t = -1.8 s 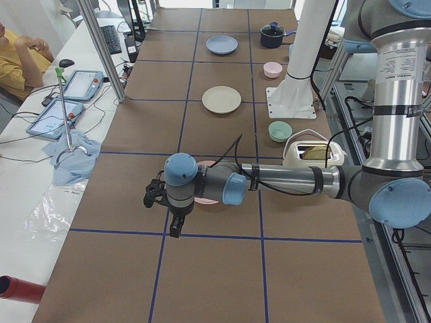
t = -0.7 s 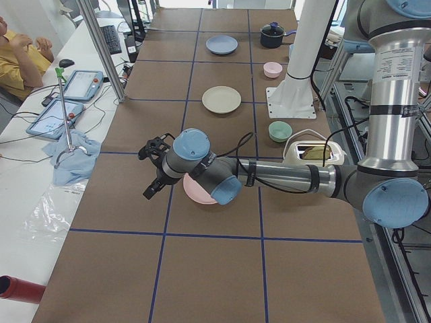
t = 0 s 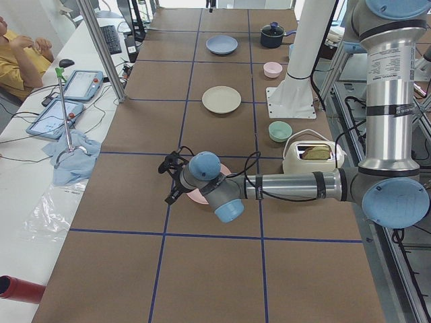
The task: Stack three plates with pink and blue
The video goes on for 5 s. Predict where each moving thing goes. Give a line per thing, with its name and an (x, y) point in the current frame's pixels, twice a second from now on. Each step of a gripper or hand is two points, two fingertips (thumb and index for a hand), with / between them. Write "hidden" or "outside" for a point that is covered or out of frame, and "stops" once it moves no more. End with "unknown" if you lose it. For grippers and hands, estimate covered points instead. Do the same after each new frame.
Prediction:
pink plate: (207, 182) (207, 182) (207, 182) (206, 169) (206, 151) (211, 128) (217, 103) (220, 98) stops
left gripper: (168, 204)/(167, 201) (184, 207)/(182, 203) (199, 210)/(197, 205) (201, 197)/(200, 192) (199, 178)/(197, 174) (204, 152)/(203, 148) (212, 124)/(212, 120) (218, 114)/(217, 111) (216, 118)/(215, 114) (210, 125)/(208, 122) (197, 141)/(196, 138)
right gripper: (210, 13)/(211, 12) (211, 13)/(213, 13) (213, 14)/(214, 13) (213, 14)/(214, 13) (213, 14)/(215, 13) (214, 14)/(215, 13) (214, 14)/(215, 13) (214, 14)/(215, 13) (215, 17)/(217, 16) (217, 21)/(218, 19) (221, 31)/(221, 28)
hand on the left: (30, 44)/(34, 43) (31, 44)/(35, 43) (31, 44)/(36, 42) (33, 43)/(37, 42) (34, 43)/(38, 42) (34, 41)/(38, 40) (33, 39)/(37, 38) (32, 35)/(29, 31) (32, 34)/(28, 28) (34, 35)/(33, 30) (33, 39)/(34, 36)

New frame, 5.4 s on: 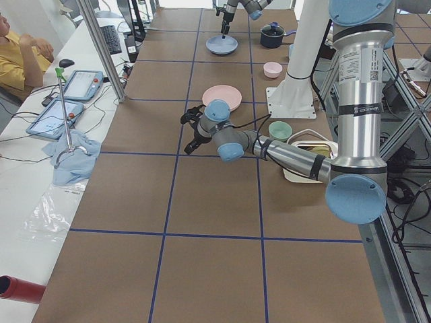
blue plate: (222, 44) (222, 44) (220, 46) (218, 49) (210, 60) (211, 74) (222, 90) (222, 93) (222, 95) stops
left gripper: (187, 154)/(186, 151) (187, 155)/(185, 151) (187, 160)/(186, 157) (186, 169)/(185, 166) (180, 192)/(178, 189) (177, 205)/(174, 202) (177, 208)/(175, 204) (180, 214)/(177, 211) (183, 221)/(180, 218) (186, 227)/(182, 224) (187, 235)/(184, 233)
right gripper: (224, 39)/(224, 36) (224, 40)/(224, 36) (220, 39)/(220, 36) (215, 40)/(216, 38) (209, 51)/(210, 49) (211, 64)/(212, 61) (221, 77)/(222, 75) (213, 66)/(214, 63) (205, 54)/(205, 52) (196, 42)/(197, 40) (201, 28)/(202, 27)
hand on the left: (32, 42)/(36, 41) (32, 41)/(36, 40) (33, 38)/(34, 34) (33, 36)/(33, 29) (35, 38)/(38, 33) (35, 38)/(39, 35) (32, 38)/(37, 36) (34, 41)/(39, 39) (35, 43)/(40, 42) stops

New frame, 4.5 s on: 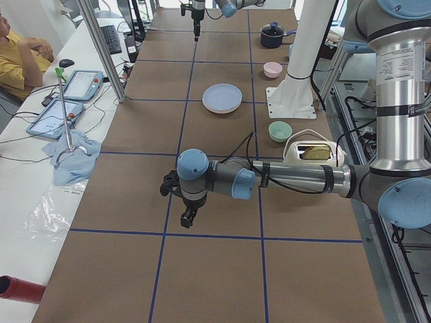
left gripper: (186, 227)/(182, 225) (187, 236)/(185, 233) (188, 244)/(187, 241) (187, 245)/(186, 242) (185, 242)/(185, 239) (184, 241)/(184, 239) (186, 243)/(185, 240) (187, 244)/(186, 241) stops
right gripper: (196, 42)/(197, 40) (201, 27)/(202, 26) (206, 12)/(207, 12) (210, 9)/(212, 9) (215, 10)/(216, 10) stops
hand on the right: (40, 48)/(36, 49) (39, 48)/(36, 49) (39, 48)/(36, 49) (39, 48)/(36, 49) (40, 49)/(37, 49) (40, 47)/(37, 47) (39, 44)/(36, 42) (37, 40)/(35, 37) (36, 40)/(33, 36) stops

